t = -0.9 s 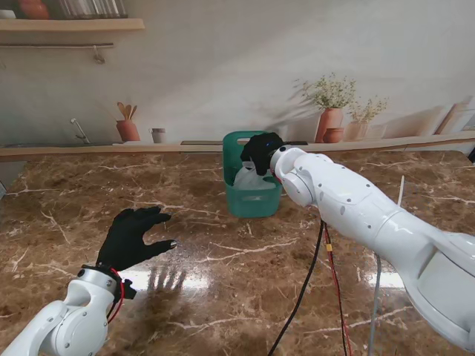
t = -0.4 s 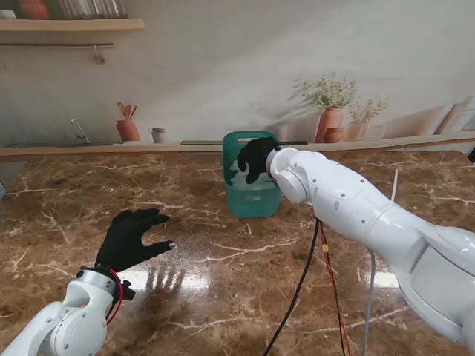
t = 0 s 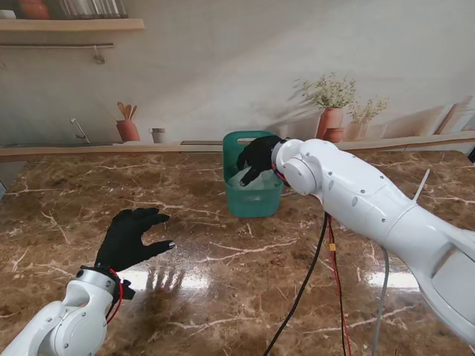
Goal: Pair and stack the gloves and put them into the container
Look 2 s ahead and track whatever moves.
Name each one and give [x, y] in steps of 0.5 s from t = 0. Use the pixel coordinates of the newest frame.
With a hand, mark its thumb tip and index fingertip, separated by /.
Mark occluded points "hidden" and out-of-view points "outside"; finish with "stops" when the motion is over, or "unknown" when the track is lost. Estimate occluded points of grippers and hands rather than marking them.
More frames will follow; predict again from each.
left robot hand: [174, 245]/[168, 217] [178, 241]/[173, 214] [188, 230]/[186, 204] [197, 231]/[195, 204] [206, 233]/[206, 203]
right robot hand: [241, 184]/[240, 169] [246, 165]/[247, 145] [269, 196]/[266, 164] [277, 211]/[275, 179] [286, 227]/[284, 194]

